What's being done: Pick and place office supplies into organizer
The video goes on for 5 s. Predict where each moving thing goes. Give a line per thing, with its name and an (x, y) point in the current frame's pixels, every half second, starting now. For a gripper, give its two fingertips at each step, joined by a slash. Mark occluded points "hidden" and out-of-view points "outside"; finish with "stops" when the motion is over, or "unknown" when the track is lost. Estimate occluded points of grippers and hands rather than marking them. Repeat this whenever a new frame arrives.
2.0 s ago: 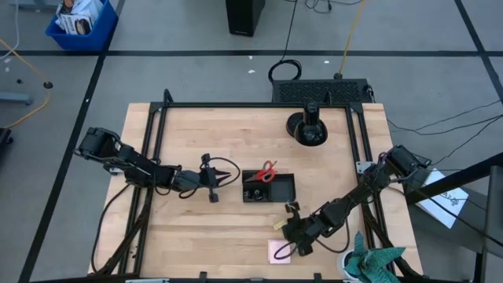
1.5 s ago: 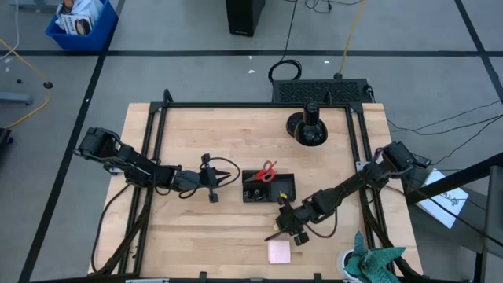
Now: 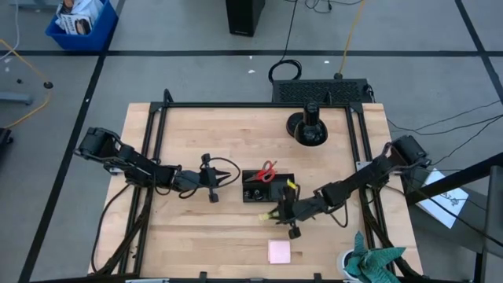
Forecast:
yellow eraser: (266, 216) (260, 197) (260, 191) stops
robot's right gripper: (269, 216)/(268, 213) (262, 197)/(262, 194) (262, 191)/(262, 188) (263, 189)/(263, 187) (263, 191)/(263, 185) (261, 197)/(261, 190) (274, 236)/(272, 228) (277, 259)/(277, 259) (278, 259)/(278, 259) (279, 246)/(279, 246) (285, 256)/(285, 256)

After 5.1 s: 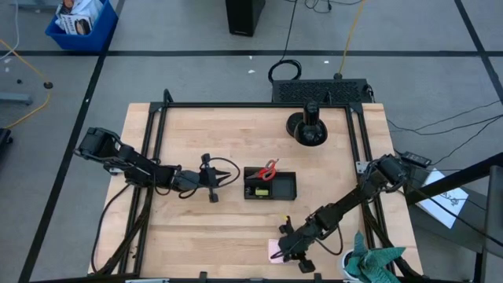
pink sticky note: (279, 251) (282, 251) (287, 249) (287, 249) (287, 250) (287, 251) (288, 252) (284, 252) (283, 218) (285, 189) (286, 183)
robot's left gripper: (231, 173)/(231, 175) (232, 176)/(232, 177) (238, 197)/(238, 198) (238, 198)/(237, 200) (237, 197)/(237, 198) (237, 197)/(237, 198) (237, 197)/(237, 198) (237, 196)/(237, 198) (237, 197)/(237, 198) (237, 196)/(237, 198) (237, 191)/(237, 192)
robot's right gripper: (287, 259)/(287, 259) (283, 259)/(281, 255) (296, 256)/(291, 245) (294, 242)/(292, 231) (294, 245)/(292, 235) (290, 245)/(289, 237) (291, 246)/(290, 243) (288, 244)/(288, 244) (292, 213)/(292, 213) (294, 184)/(294, 184) (293, 179)/(293, 179)

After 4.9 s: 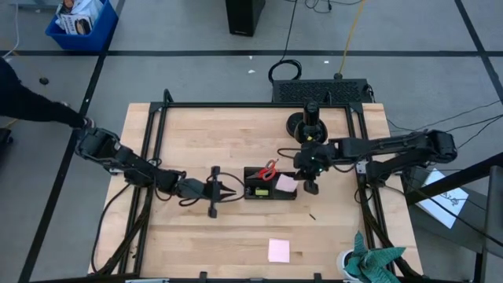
robot's right gripper: (294, 178)/(294, 178) (289, 177)/(289, 177) (287, 175)/(287, 175) (285, 178)/(285, 177) (284, 177)/(283, 170) (286, 178)/(285, 171) (288, 167)/(288, 164) (290, 163)/(290, 163) (289, 168)/(289, 168) (287, 167)/(287, 167) (286, 181)/(286, 181)

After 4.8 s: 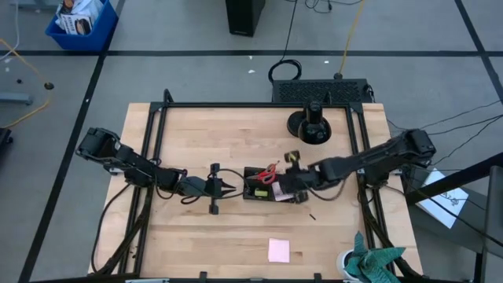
pink sticky note: (279, 250) (279, 250) (279, 250) (279, 250) (279, 249) (278, 247) (278, 242) stops
robot's left gripper: (236, 188)/(236, 190) (236, 196)/(236, 197) (250, 230)/(250, 231) (268, 238)/(268, 240) (266, 240)/(265, 241) (264, 235)/(264, 236) (263, 238)/(263, 240) (254, 237)/(253, 238) (266, 237)/(258, 239) stops
robot's right gripper: (283, 174)/(283, 174) (289, 205)/(289, 205) (292, 244)/(290, 239) (291, 252)/(287, 241) (280, 273)/(276, 263) (276, 258)/(275, 257) (272, 245)/(272, 244) (279, 256)/(277, 250) (284, 248)/(285, 238) (287, 245)/(289, 238) (282, 242)/(283, 235)

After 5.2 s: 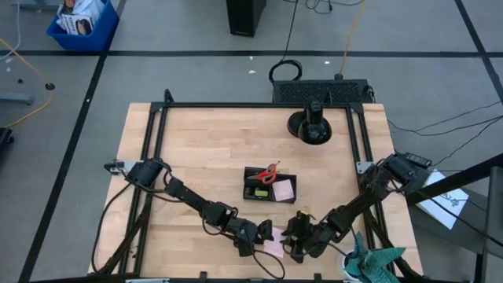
pink sticky note: (277, 239) (277, 240) (278, 237) (278, 235) (279, 233) (280, 230) (282, 230) (283, 230) (282, 229) stops
pink sticky note pad: (276, 245) (275, 247) (277, 241) (278, 241) (279, 240) (281, 237) (281, 237) (281, 237) (281, 236) stops
robot's left gripper: (269, 238)/(259, 240) (268, 240)/(259, 242) (267, 239)/(259, 242) (269, 236)/(261, 240) (270, 234)/(263, 237) (272, 229)/(267, 232) (271, 230)/(267, 233) (272, 230)/(269, 234) (271, 231)/(268, 235) (271, 232)/(267, 236) (263, 229)/(260, 233)
robot's right gripper: (280, 242)/(281, 235) (278, 242)/(279, 235) (278, 236)/(279, 231) (277, 236)/(278, 232) (275, 237)/(276, 233) (273, 241)/(273, 236) (280, 253)/(278, 247) (287, 250)/(287, 237) (289, 238)/(290, 227) (286, 231)/(286, 229) (284, 233)/(284, 233)

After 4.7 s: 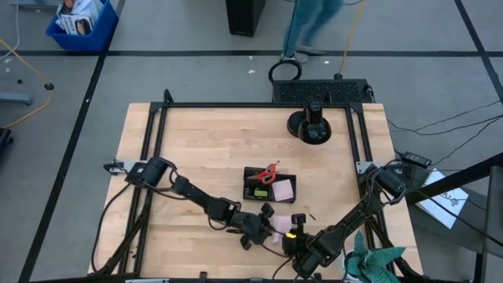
pink sticky note: (281, 227) (277, 230) (273, 232) (278, 211) (283, 192) (283, 188) (283, 189) (283, 191) (283, 189) (283, 187) (283, 185)
robot's left gripper: (271, 230)/(268, 234) (262, 229)/(256, 233) (266, 223)/(258, 229) (249, 191)/(247, 197) (238, 204)/(238, 215) (236, 206)/(236, 216) (237, 207)/(236, 219) (237, 208)/(236, 220) (237, 205)/(237, 217) (239, 200)/(239, 212) (240, 195)/(240, 207)
robot's right gripper: (285, 232)/(285, 232) (281, 234)/(281, 234) (278, 235)/(278, 235) (284, 217)/(284, 217) (287, 194)/(287, 194) (286, 190)/(286, 190) (283, 198)/(283, 193) (283, 199)/(282, 190) (289, 219)/(289, 216) (291, 218)/(291, 218) (289, 199)/(289, 199)

